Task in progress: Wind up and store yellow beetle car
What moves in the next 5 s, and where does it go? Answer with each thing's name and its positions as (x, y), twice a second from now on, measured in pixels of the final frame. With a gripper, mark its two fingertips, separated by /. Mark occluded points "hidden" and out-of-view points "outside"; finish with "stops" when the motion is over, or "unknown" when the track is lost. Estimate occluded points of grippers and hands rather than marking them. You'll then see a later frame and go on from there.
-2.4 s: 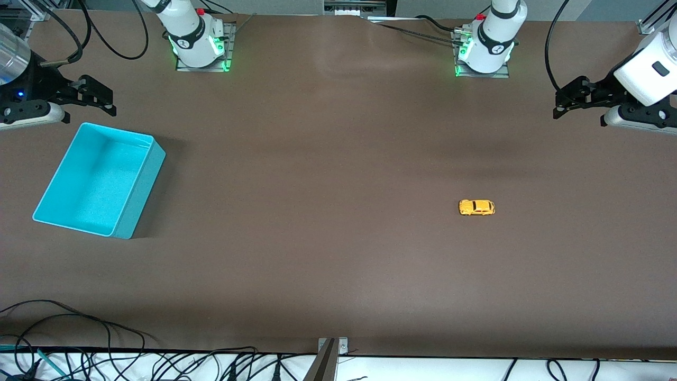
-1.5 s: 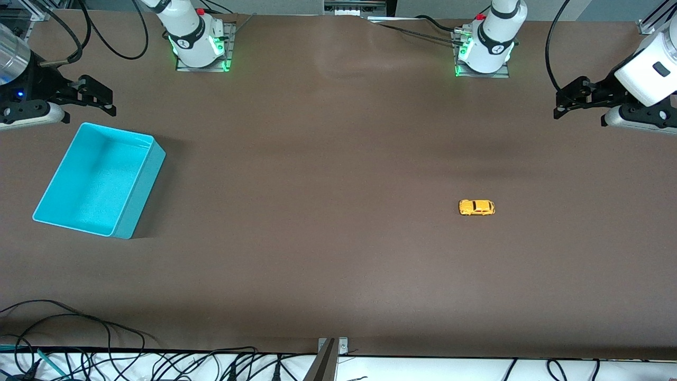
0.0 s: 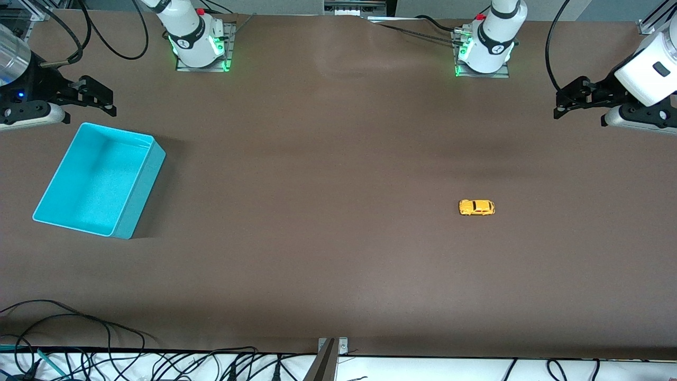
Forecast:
right gripper: (554, 117)/(603, 126) (554, 117)/(603, 126) (554, 117)/(602, 126) (553, 117)/(602, 126) (534, 139)/(572, 158) (514, 161)/(542, 190) (498, 191)/(520, 214) (483, 197)/(499, 223) (477, 198)/(487, 221) (475, 200)/(482, 217) (474, 197)/(480, 212)

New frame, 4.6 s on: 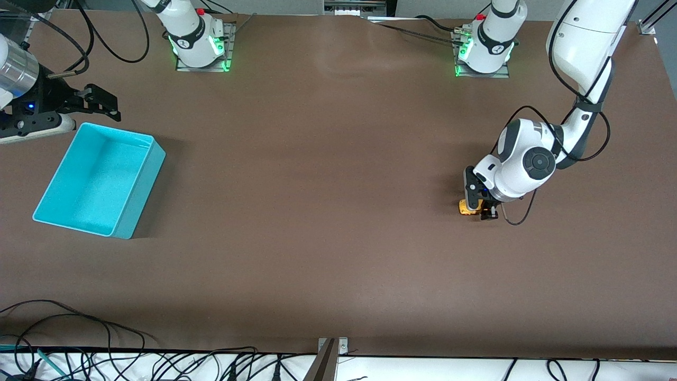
yellow beetle toy car: (477, 206) (476, 203) (481, 203) (501, 203) (520, 203) (530, 202) (540, 200) (542, 199) (523, 198) (441, 198) (328, 199)
left gripper: (118, 120)/(73, 128) (119, 121)/(74, 130) (111, 121)/(65, 131) (110, 116)/(65, 125) (113, 116)/(67, 125) (106, 117)/(61, 128) (100, 117)/(55, 131) (115, 117)/(71, 130) (124, 116)/(82, 129) stops
right gripper: (475, 200)/(481, 216) (474, 197)/(479, 212) (479, 197)/(484, 212) (501, 197)/(505, 212) (521, 197)/(525, 212) (531, 195)/(535, 210) (541, 194)/(546, 209) (545, 192)/(549, 209) (555, 193)/(558, 214) (563, 192)/(564, 215) (567, 188)/(568, 214)

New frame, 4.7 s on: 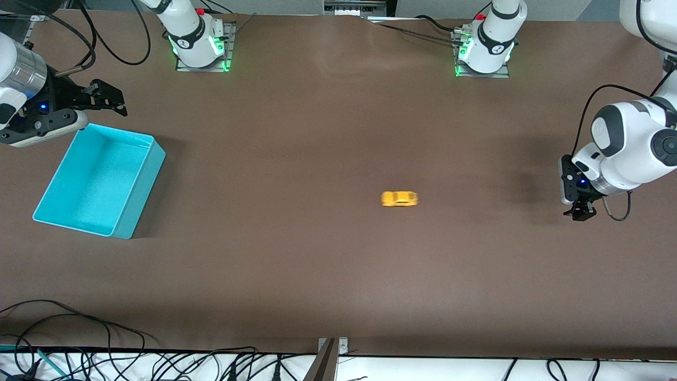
yellow beetle toy car: (399, 198) (281, 200) (207, 203) (172, 204) (163, 204) stops
left gripper: (126, 115)/(84, 128) (126, 115)/(84, 128) (126, 115)/(84, 128) (128, 115)/(86, 127) (130, 114)/(89, 128) (138, 129)/(99, 145) (153, 146)/(117, 164) (163, 152)/(130, 174) (165, 154)/(136, 182) (164, 168)/(142, 195) (162, 184)/(147, 210)
right gripper: (565, 192)/(565, 215) (567, 186)/(569, 213) (557, 181)/(563, 217) (547, 174)/(566, 210) (542, 157)/(576, 187) (546, 134)/(590, 152) (549, 121)/(597, 132) (549, 116)/(598, 125) (550, 115)/(599, 122) stops

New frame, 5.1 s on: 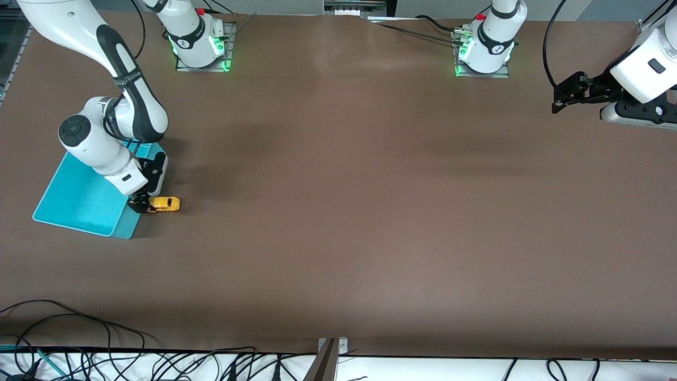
yellow beetle toy car: (163, 204) (163, 204) (163, 204) (164, 205) (165, 201) (157, 190) (132, 179) (110, 169) (106, 156) (110, 151) (113, 149)
left gripper: (163, 187)/(151, 212) (163, 192)/(155, 214) (162, 196)/(158, 212) (163, 199)/(159, 212) (163, 194)/(160, 208) (154, 184)/(152, 198) (128, 173)/(130, 187) (104, 164)/(109, 176) (100, 151)/(105, 162) (105, 145)/(110, 157) (106, 142)/(113, 157)

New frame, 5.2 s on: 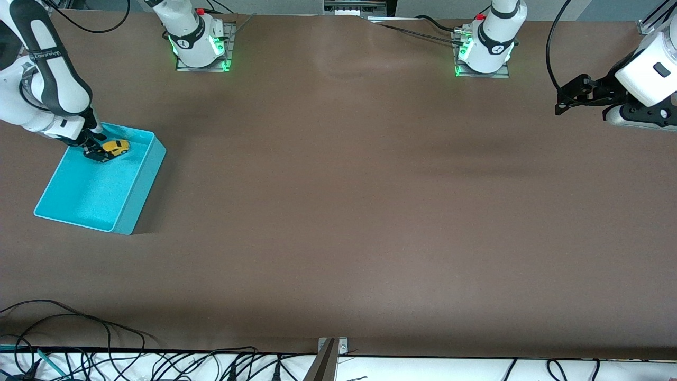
left gripper: (106, 141)/(113, 158) (97, 143)/(103, 167) (98, 145)/(99, 175) (107, 145)/(96, 177) (121, 142)/(98, 171) (128, 133)/(96, 161) (131, 125)/(89, 141) (131, 118)/(83, 128) (126, 115)/(78, 123) (118, 115)/(71, 123) (116, 115)/(70, 123)

